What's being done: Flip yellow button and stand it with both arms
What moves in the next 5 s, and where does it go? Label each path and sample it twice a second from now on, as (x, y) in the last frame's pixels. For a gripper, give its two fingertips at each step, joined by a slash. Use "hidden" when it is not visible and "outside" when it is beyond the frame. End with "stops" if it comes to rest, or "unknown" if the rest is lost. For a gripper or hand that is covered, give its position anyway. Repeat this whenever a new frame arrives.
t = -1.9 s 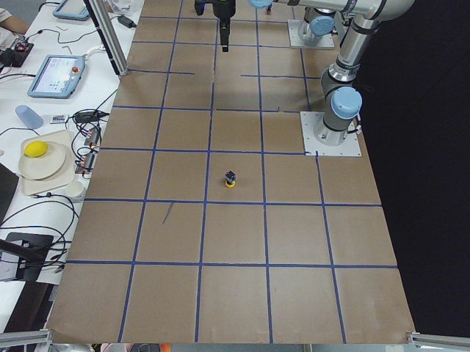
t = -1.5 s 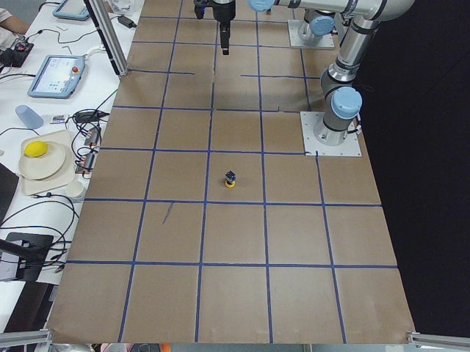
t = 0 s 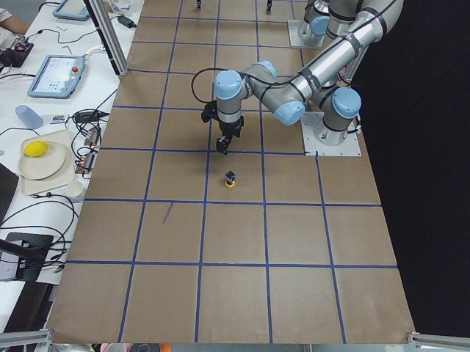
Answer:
yellow push button with black body: (230, 179) (230, 179) (230, 179) (230, 179) (228, 169) (224, 127) (220, 85) hidden hidden hidden hidden
robot's left gripper: (226, 155)/(237, 139) (225, 174)/(241, 161) (222, 179)/(239, 169) (224, 180)/(238, 173) (224, 175)/(230, 171) (219, 141)/(225, 137) (217, 89)/(222, 84) (224, 43)/(226, 36) (231, 16)/(232, 7) (238, 2)/outside outside

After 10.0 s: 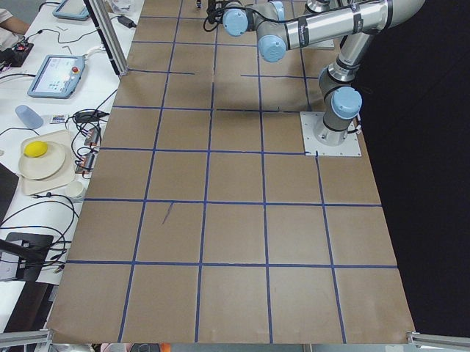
robot's left gripper: (231, 15)/outside (223, 45)/(223, 26) (216, 68)/(217, 52) (215, 63)/(216, 48) (220, 66)/(221, 52) (220, 62)/(221, 46) (220, 57)/(221, 42) (224, 54)/(224, 39) stops
robot's right gripper: outside outside outside outside outside (228, 3)/outside (231, 3)/outside (232, 3)/outside outside outside outside

